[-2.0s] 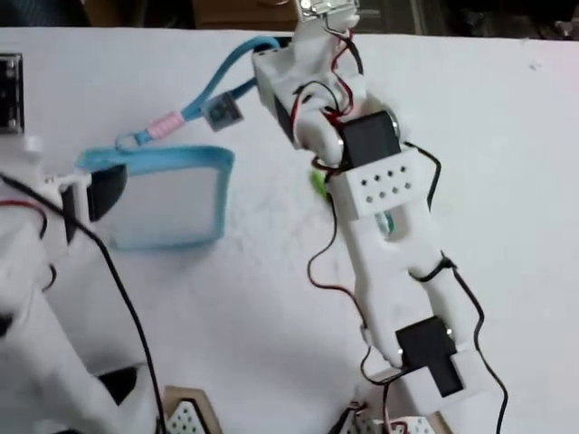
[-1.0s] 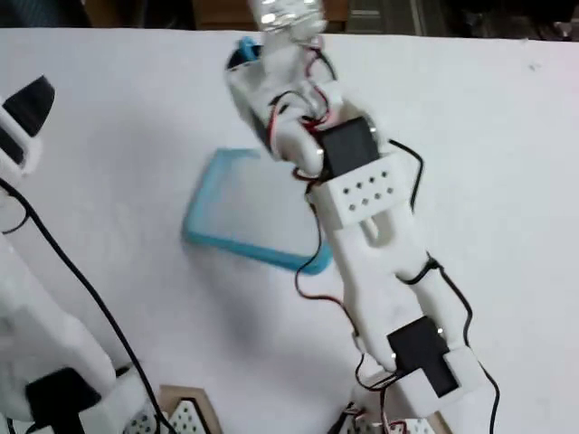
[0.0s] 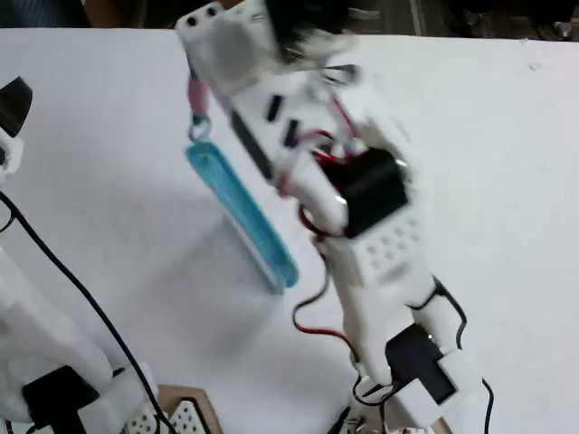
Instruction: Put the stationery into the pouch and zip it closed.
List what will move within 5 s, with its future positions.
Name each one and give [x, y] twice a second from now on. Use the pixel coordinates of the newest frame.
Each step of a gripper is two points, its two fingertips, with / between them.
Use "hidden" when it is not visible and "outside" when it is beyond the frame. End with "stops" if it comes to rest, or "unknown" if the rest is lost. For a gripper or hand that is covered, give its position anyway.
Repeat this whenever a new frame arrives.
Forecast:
translucent blue-trimmed zipper pouch: [242, 220] [170, 235] [270, 242] [192, 220] [184, 200] [176, 179] [174, 160] [176, 151] stops
left gripper: [20, 78]/[31, 89] [27, 85]/[36, 98] [52, 92]/[58, 105] [68, 93]/[73, 107] [64, 96]/[70, 109] [59, 98]/[66, 112] [45, 106]/[53, 120] [23, 104]/[33, 116] [74, 91]/[80, 99] [92, 60]/[98, 70] [105, 76]/[111, 86]
right gripper: [179, 0]/[215, 0] [145, 40]/[166, 23] [177, 18]/[206, 0] [176, 0]/[237, 0] [150, 17]/[199, 7] [124, 35]/[161, 14] [114, 43]/[143, 19] [130, 51]/[147, 35] [137, 54]/[154, 39] stops

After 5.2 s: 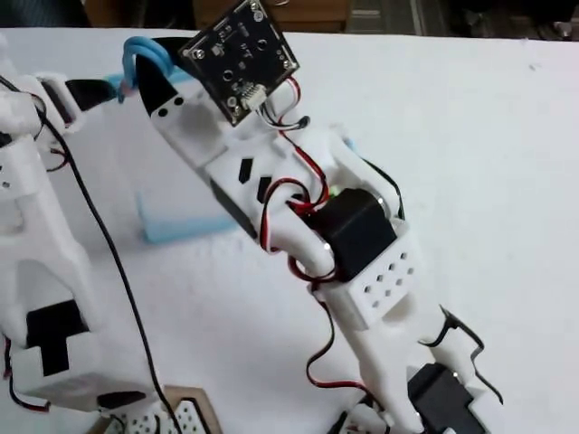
translucent blue-trimmed zipper pouch: [174, 154] [174, 154] [174, 154] [169, 154] [162, 156] [162, 165] [169, 180] [176, 195] [183, 196] [180, 197] [187, 209]
left gripper: [110, 83]/[117, 93] [89, 62]/[96, 74] [96, 71]/[103, 84] [91, 78]/[98, 92] [85, 88]/[91, 102] [89, 102]/[95, 118] [100, 120]/[105, 137] [110, 137]/[116, 157] [117, 138]/[122, 159] [124, 136]/[126, 154] [126, 170]/[119, 168]
right gripper: [137, 54]/[154, 39] [137, 54]/[154, 39] [137, 54]/[154, 39] [140, 53]/[156, 37] [212, 23]/[232, 12] [282, 19]/[303, 11] [338, 36]/[359, 29] [394, 53]/[414, 48] [407, 71]/[426, 65] [331, 136]/[356, 124] [326, 226]/[363, 204]

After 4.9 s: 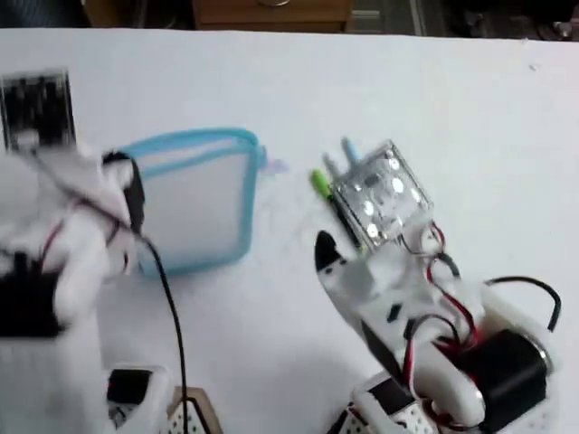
translucent blue-trimmed zipper pouch: [188, 203] [182, 235] [181, 250] stops
green and black marker: [342, 217] [342, 217] [342, 217] [342, 217] hidden [333, 223] [329, 186] [335, 148] [306, 224] [277, 232] [233, 230]
lavender and cream pen: [355, 200] [355, 200] hidden [355, 200] [350, 200] hidden [298, 199] stops
left gripper: [128, 157]/[121, 154] [115, 220]/[108, 223] [112, 251]/[105, 251] [111, 257]/[103, 256] stops
right gripper: [322, 231]/[360, 208] [340, 203]/[375, 187] [331, 203]/[367, 188] [325, 204]/[356, 190] [322, 201]/[341, 193] [318, 196]/[333, 190] [322, 173]/[337, 168] [333, 135]/[343, 127] [307, 199]/[318, 193] [269, 201]/[280, 193] [214, 194]/[226, 186]

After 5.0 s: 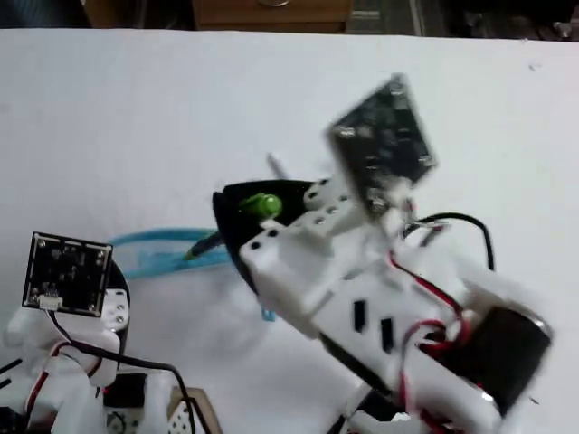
green and black marker: [233, 230] [214, 227] [197, 237] [182, 250] [166, 262] stops
lavender and cream pen: [298, 199] hidden hidden hidden hidden hidden [252, 151] hidden hidden [259, 167] [307, 225]
right gripper: [214, 194]/[226, 186] [196, 209]/[211, 198] [214, 205]/[233, 193] [241, 196]/[265, 184] [268, 187]/[297, 175] [278, 172]/[306, 160] [287, 156]/[316, 145] [274, 160]/[302, 148] [245, 177]/[272, 164] [257, 177]/[272, 172] [301, 231]/[317, 226]

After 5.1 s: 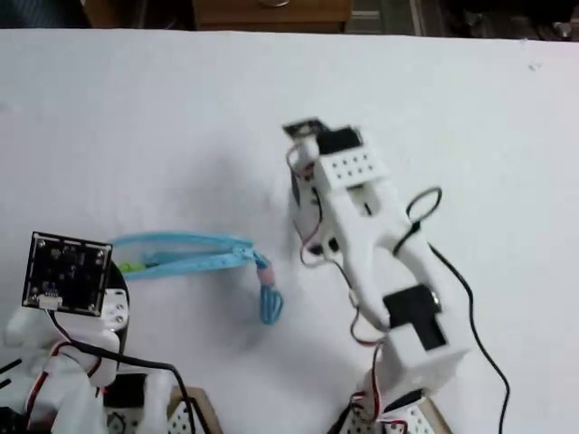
lavender and cream pen: [317, 237] [319, 269] [317, 267] [314, 258] [315, 199] [257, 186] [216, 185] [222, 183] [210, 195] [191, 221] [190, 258]
right gripper: [309, 242]/[326, 237] [310, 265]/[327, 259] [295, 254]/[320, 244] [299, 238]/[316, 232] [306, 179]/[323, 175] [246, 166]/[268, 161] [204, 166]/[230, 161] [213, 166]/[242, 162] [201, 180]/[229, 175] [181, 201]/[213, 187] [217, 200]/[269, 162]

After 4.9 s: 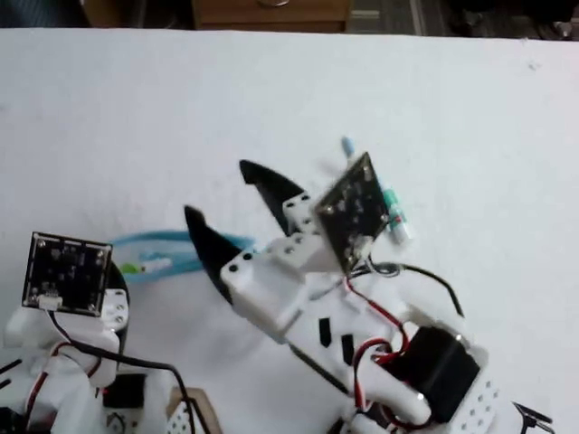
light blue pen: [365, 184] hidden hidden hidden [338, 190] stops
right gripper: [187, 207]/[242, 163] [336, 171]/[377, 158] [335, 163]/[374, 152] [334, 155]/[370, 146] [332, 161]/[366, 153] [337, 166]/[368, 159] [335, 158]/[366, 151] [335, 160]/[365, 152] [338, 168]/[362, 160] [344, 148]/[363, 142] [350, 101]/[371, 96]

